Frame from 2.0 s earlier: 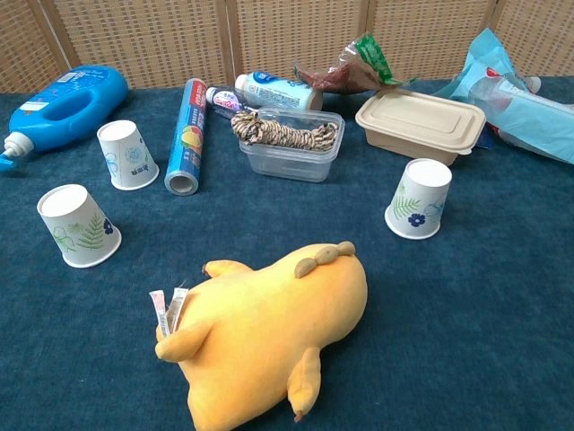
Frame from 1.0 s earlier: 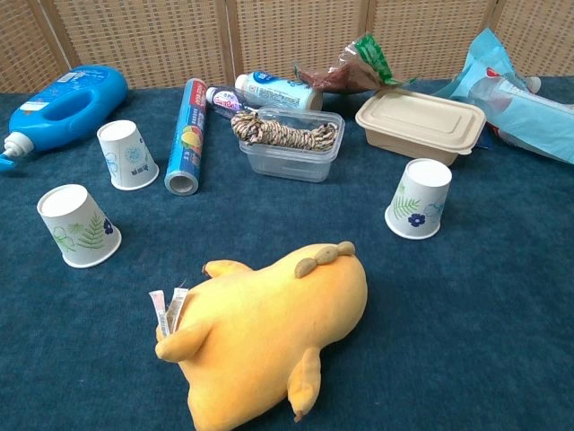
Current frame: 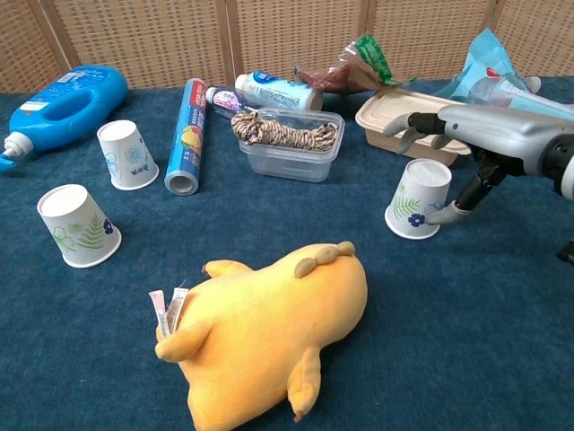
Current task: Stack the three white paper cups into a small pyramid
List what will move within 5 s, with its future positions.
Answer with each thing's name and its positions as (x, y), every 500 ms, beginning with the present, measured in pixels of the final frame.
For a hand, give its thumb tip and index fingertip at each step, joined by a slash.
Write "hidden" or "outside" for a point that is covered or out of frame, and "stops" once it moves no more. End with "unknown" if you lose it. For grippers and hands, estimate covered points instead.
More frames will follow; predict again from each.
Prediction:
white paper cup with fern and navy flower: (419, 198) (418, 193) (392, 194) (336, 191) (309, 190) (301, 193) (300, 196) (297, 200) stops
right robot hand: (427, 219)/(386, 132) (425, 198)/(400, 155) (399, 198)/(372, 159) (341, 196)/(313, 156) (314, 196)/(284, 155) (304, 200)/(269, 150) (302, 205)/(258, 135) (313, 205)/(260, 110) (385, 143)/(346, 29) (526, 127)/(505, 0) outside

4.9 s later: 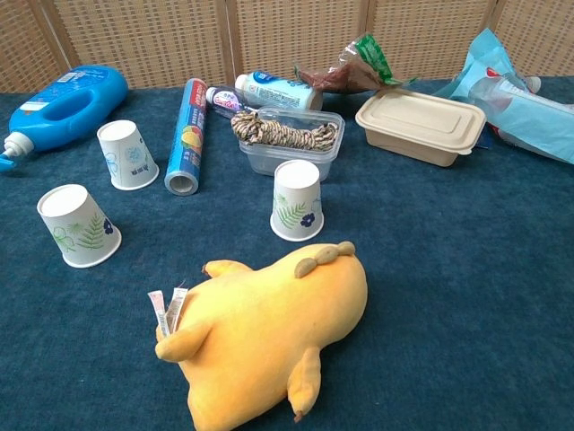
white paper cup with fern and green flower: (79, 225) (79, 225) (79, 225) (79, 225) (79, 225) (83, 222) (108, 209) (173, 190) (206, 194) (226, 199) (229, 199)
left robot hand: outside outside (0, 224)/(48, 120) (27, 235)/(76, 133) (52, 249)/(102, 175) (69, 231)/(103, 177) (96, 216)/(121, 170) (160, 199)/(183, 151) (196, 202)/(216, 157) (216, 205)/(235, 158) (214, 200)/(245, 119)

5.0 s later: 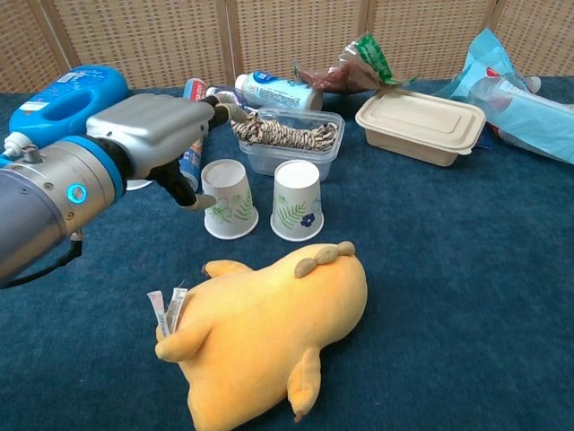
white paper cup with light blue flowers: (127, 155) (127, 155) (127, 155) (127, 155) (127, 155) (128, 156) (131, 156) (134, 151) (155, 110) (212, 115) (251, 124)
left robot hand: (214, 200)/(245, 119) (112, 155)/(143, 70) (89, 162)/(119, 86) (99, 166)/(125, 100) (108, 159)/(130, 106) (110, 153)/(128, 109) (121, 159)/(137, 118) (124, 154)/(138, 113) (140, 113)/(154, 66) (198, 118)/(212, 68) (237, 126)/(252, 75)

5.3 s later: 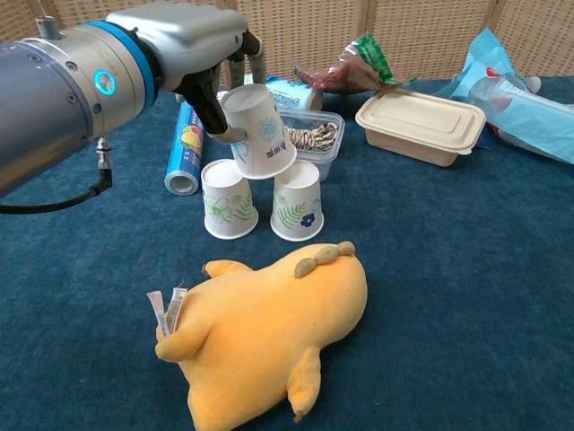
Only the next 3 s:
white paper cup with light blue flowers: (258, 132) (261, 137) (259, 140) stops
left robot hand: (245, 136)/(260, 83) (248, 140)/(264, 88) (247, 144)/(268, 87) (242, 140)/(274, 64) (198, 110)/(234, 16) outside outside

